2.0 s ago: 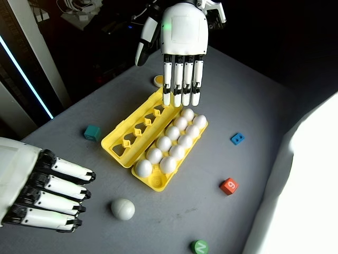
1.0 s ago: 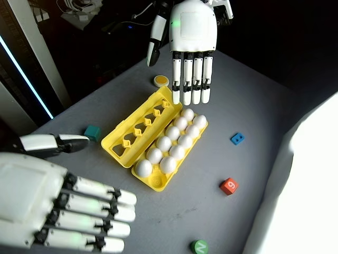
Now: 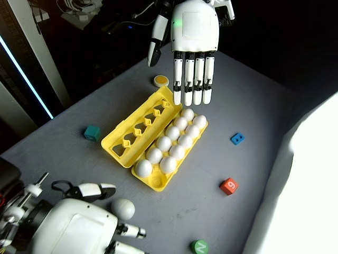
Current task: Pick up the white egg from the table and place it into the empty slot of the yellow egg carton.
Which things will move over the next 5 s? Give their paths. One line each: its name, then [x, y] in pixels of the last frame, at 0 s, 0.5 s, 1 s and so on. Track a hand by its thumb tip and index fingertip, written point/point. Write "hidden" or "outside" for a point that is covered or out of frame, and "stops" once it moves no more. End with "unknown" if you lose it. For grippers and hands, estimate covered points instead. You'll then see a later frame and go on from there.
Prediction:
white egg: [123, 209] [123, 209] [124, 209] [126, 207] [127, 205] [130, 202] [131, 198] [135, 196] [136, 194] [137, 191] [135, 189]
left robot hand: [116, 189]/[145, 234] [122, 186]/[150, 232] [122, 186]/[149, 229] [120, 193]/[147, 228] [119, 198]/[142, 227] [122, 197]/[141, 224] [123, 194]/[141, 218] [126, 194]/[144, 214] [128, 188]/[149, 215] [129, 181]/[154, 217] [130, 174]/[157, 217]

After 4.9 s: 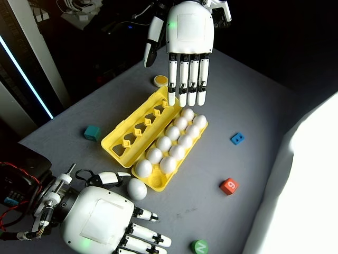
white egg: [137, 189] [129, 185] [130, 186] hidden hidden hidden hidden hidden hidden hidden [157, 179]
left robot hand: [130, 175]/[158, 219] [127, 168]/[155, 210] [128, 170]/[156, 211] [126, 174]/[153, 201] [124, 176]/[148, 200] [135, 170]/[160, 192] [148, 162]/[176, 182] [154, 155]/[184, 171] [153, 150]/[186, 170] [143, 147]/[177, 172] [100, 156]/[136, 193]

